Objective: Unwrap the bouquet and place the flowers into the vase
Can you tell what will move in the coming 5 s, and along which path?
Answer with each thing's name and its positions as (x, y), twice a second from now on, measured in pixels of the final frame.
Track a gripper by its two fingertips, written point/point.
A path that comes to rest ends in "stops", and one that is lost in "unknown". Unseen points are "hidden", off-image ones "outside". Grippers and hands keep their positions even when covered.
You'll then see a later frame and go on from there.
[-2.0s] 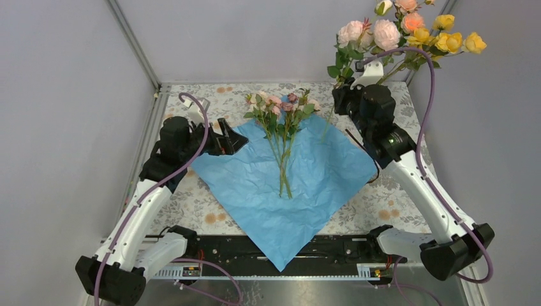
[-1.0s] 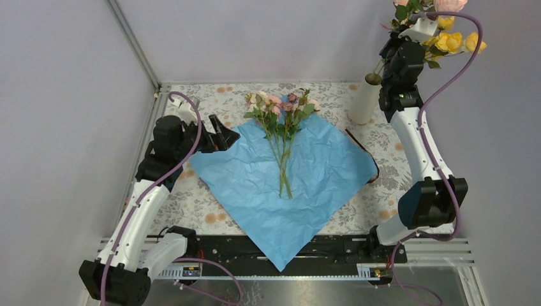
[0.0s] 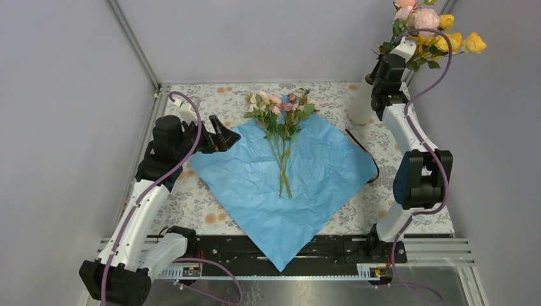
peach and pink rose stem: (407, 32) (403, 37) (397, 39) stops
robot's left gripper: (220, 136)/(240, 135) (221, 136)/(240, 135) (221, 136)/(240, 135) (221, 138)/(240, 137) (230, 144)/(249, 141) (266, 164)/(281, 163) (289, 160)/(300, 162) (287, 164)/(296, 167) stops
robot's right gripper: (384, 65)/(385, 65) (379, 71)/(387, 74) (376, 73)/(393, 80) (359, 75)/(378, 79) (350, 94)/(368, 96) (339, 130)/(352, 134) (338, 150)/(350, 154) (338, 154)/(350, 159) stops

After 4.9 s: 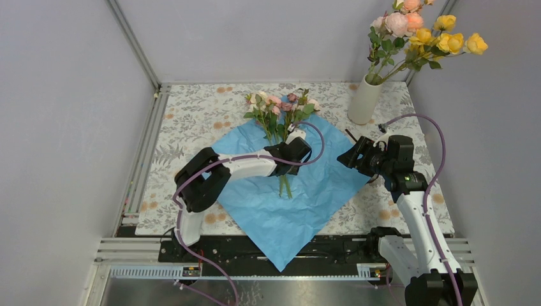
large pale pink rose stem: (297, 135) (300, 135) (307, 134) (317, 128) (323, 126) (326, 125) (329, 127) (330, 127) (334, 125) (355, 114) (384, 79)
robot's left gripper: (284, 164)/(293, 167) (288, 167)/(290, 167) (295, 167)/(296, 167) (303, 161)/(304, 161) (306, 162)/(306, 162) (302, 167)/(303, 168) (305, 172)/(306, 172) (306, 174)/(307, 174) (306, 175)/(307, 175) (295, 168)/(310, 174) (239, 142)/(260, 144)
robot's right gripper: (338, 158)/(350, 163) (338, 158)/(350, 163) (339, 159)/(352, 164) (341, 157)/(354, 162) (332, 150)/(339, 156) (314, 146)/(320, 149) (306, 146)/(312, 149) (309, 145)/(311, 146) (311, 146)/(312, 146) (326, 141)/(327, 141) (354, 118)/(356, 118)

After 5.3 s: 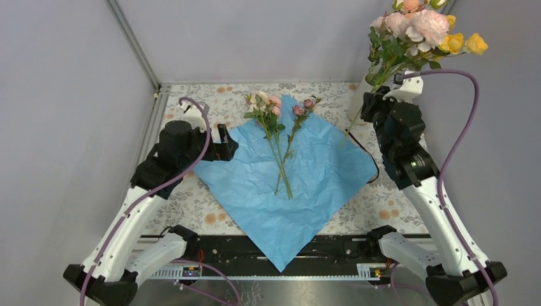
large pale pink rose stem: (401, 56) (413, 34) (416, 30) (417, 30) (413, 34) (406, 43) (402, 48) stops
robot's left gripper: (213, 141)/(237, 143) (205, 149)/(229, 149) (205, 149)/(229, 149) (204, 149)/(229, 148) (205, 149)/(229, 149) (205, 149)/(229, 149) (204, 149)/(229, 149) (204, 149)/(229, 148) (205, 149)/(229, 149) (243, 162)/(264, 162) (275, 169)/(287, 171)
robot's right gripper: (367, 93)/(368, 93) (390, 50)/(392, 51) (406, 25)/(408, 25) (402, 42)/(403, 43) (387, 61)/(388, 62) (378, 71)/(379, 71) (372, 72)/(383, 76) (368, 77)/(387, 85) (363, 99)/(381, 108) (349, 132)/(364, 139) (340, 151)/(354, 158)

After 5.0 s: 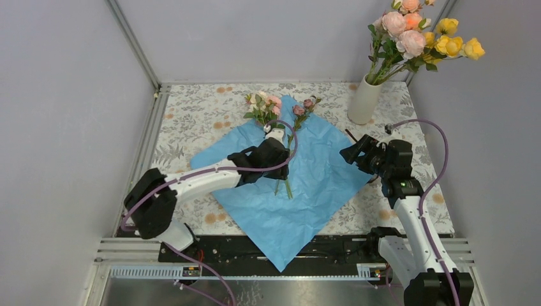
dusky mauve rose stem: (295, 137) (295, 137) (295, 136) (299, 128) (304, 118) (309, 108) (312, 104) (311, 103) (315, 96) (321, 86) (366, 51)
robot's left gripper: (274, 169)/(287, 171) (275, 176)/(284, 178) (276, 180)/(282, 181) (280, 179)/(281, 179) (281, 169)/(282, 169) (285, 168)/(286, 168) (285, 172)/(286, 173) (287, 174)/(287, 175) (287, 175)/(287, 175) (272, 170)/(290, 177) (203, 143)/(228, 141)
robot's right gripper: (341, 151)/(354, 158) (339, 153)/(352, 160) (338, 155)/(351, 162) (337, 157)/(350, 164) (333, 158)/(344, 165) (305, 147)/(313, 151) (288, 144)/(296, 147) (288, 143)/(292, 144) (289, 142)/(289, 142) (299, 139)/(299, 139) (344, 94)/(344, 94)

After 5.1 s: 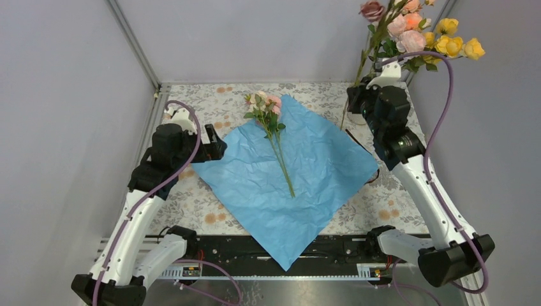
dusky mauve rose stem: (371, 46) (392, 31) (398, 25) (398, 27) (392, 35) (386, 43) (382, 49) stops
robot's left gripper: (202, 146)/(226, 144) (199, 153)/(224, 151) (199, 153)/(224, 151) (201, 155)/(225, 153) (201, 155)/(225, 153) (202, 155)/(226, 153) (203, 155)/(227, 154) (203, 156)/(227, 155) (217, 160)/(240, 159) (243, 161)/(263, 156) (262, 149)/(273, 145)
robot's right gripper: (350, 88)/(350, 88) (376, 54)/(376, 54) (391, 41)/(391, 41) (383, 53)/(383, 53) (374, 67)/(374, 67) (368, 74)/(376, 76) (369, 79)/(381, 82) (364, 89)/(378, 92) (347, 129)/(358, 132) (325, 155)/(335, 157) (322, 156)/(331, 158)

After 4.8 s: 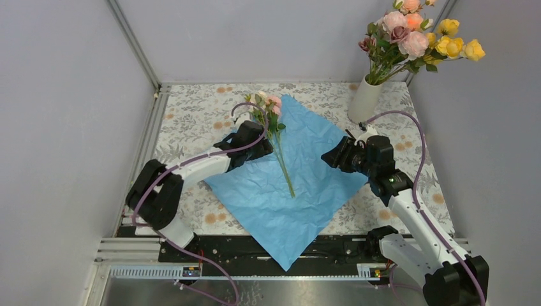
cream white rose stem: (269, 135) (269, 135) (269, 135) (269, 135) (268, 136) (268, 136) (270, 136) (276, 134) (282, 133) (290, 139) (294, 141)
robot's left gripper: (258, 152)/(271, 147) (267, 147)/(275, 145) (268, 146)/(275, 143) (270, 143)/(275, 141) (270, 144)/(273, 143) (271, 143)/(271, 143) (266, 138)/(266, 138) (265, 130)/(266, 130) (282, 154)/(283, 154) (290, 162)/(290, 162) (294, 164)/(294, 164)
robot's right gripper: (322, 156)/(331, 158) (322, 157)/(331, 160) (322, 158)/(331, 161) (321, 160)/(330, 162) (321, 160)/(330, 162) (322, 160)/(331, 162) (322, 160)/(331, 162) (319, 161)/(328, 163) (299, 153)/(305, 156) (287, 154)/(291, 153) (283, 155)/(285, 155)

